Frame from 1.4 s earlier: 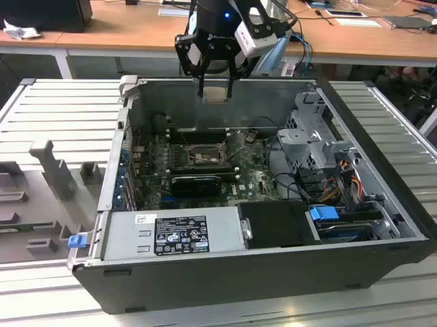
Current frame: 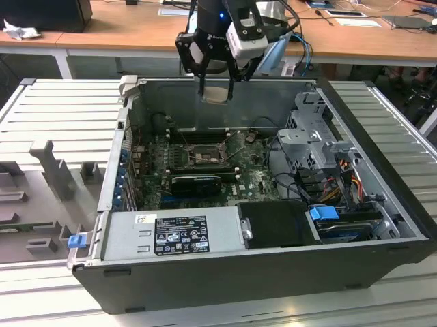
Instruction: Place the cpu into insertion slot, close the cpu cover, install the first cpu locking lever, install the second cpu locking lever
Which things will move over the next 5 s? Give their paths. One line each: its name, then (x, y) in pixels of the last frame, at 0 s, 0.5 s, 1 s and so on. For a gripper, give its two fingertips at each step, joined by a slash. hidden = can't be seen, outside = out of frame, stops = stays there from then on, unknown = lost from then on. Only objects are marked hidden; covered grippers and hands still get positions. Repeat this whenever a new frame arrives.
square silver CPU chip: (216, 95) (216, 97) (216, 99) (216, 101) (216, 104) (216, 109) (216, 112) stops
gripper: (228, 98)/(204, 95) (229, 100)/(207, 94) (229, 101)/(208, 94) (230, 104)/(209, 97) (229, 111)/(210, 102) (229, 117)/(212, 107) (227, 118)/(210, 107) (226, 120)/(212, 108) (226, 121)/(213, 109) stops

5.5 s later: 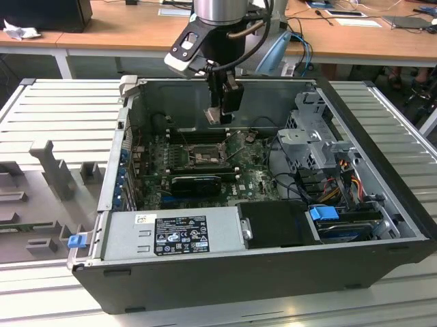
square silver CPU chip: (216, 116) (216, 118) (216, 121) (215, 123) (215, 126) (214, 129) (214, 132) (211, 136) (210, 139) stops
gripper: (225, 124)/(218, 110) (224, 124)/(219, 110) (223, 125)/(219, 111) (221, 130)/(217, 116) (220, 135)/(217, 121) (219, 138)/(217, 124) (218, 142)/(216, 127) (215, 146)/(213, 132) (214, 149)/(212, 134) stops

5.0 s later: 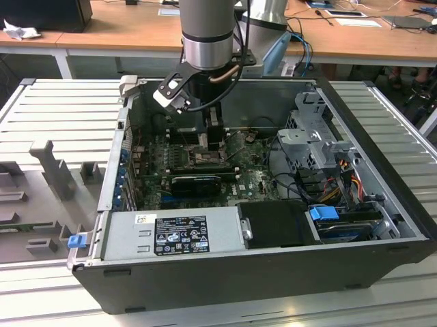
square silver CPU chip: (209, 141) (208, 144) (208, 146) (208, 148) (207, 149) (206, 150) (206, 151) stops
gripper: (213, 151)/(211, 136) (213, 153)/(211, 139) (212, 157)/(210, 142) (211, 157)/(209, 143) (210, 157)/(209, 143) (209, 159)/(208, 145) (209, 159)/(207, 145) (207, 161)/(206, 147) stops

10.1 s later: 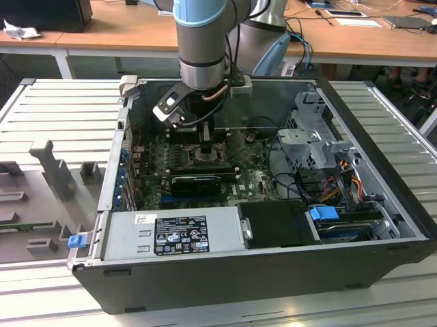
gripper: (207, 154)/(206, 152) (206, 152)/(206, 152) (206, 151)/(206, 151) (207, 150)/(207, 150) (209, 146)/(209, 146) (214, 143)/(214, 143) (214, 138)/(214, 138) (219, 137)/(219, 136) (224, 135)/(224, 135) (235, 136)/(235, 136) (243, 136)/(243, 136)

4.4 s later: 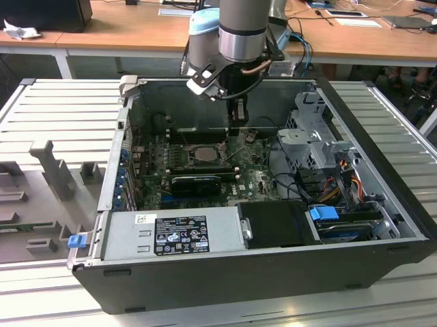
metal CPU socket cover: (233, 145) (233, 145) (233, 145) (233, 145) (231, 145) (228, 144) (225, 144) (222, 143) (218, 145) (213, 149) (208, 153)
gripper: (234, 136)/(234, 136) (242, 136)/(241, 136) (248, 136)/(247, 136) (251, 137)/(251, 137) (253, 139)/(253, 139) (249, 139)/(249, 139) (243, 140)/(243, 139) (232, 140)/(232, 140) (223, 140)/(223, 140) (218, 144)/(218, 144) (216, 147)/(215, 147)

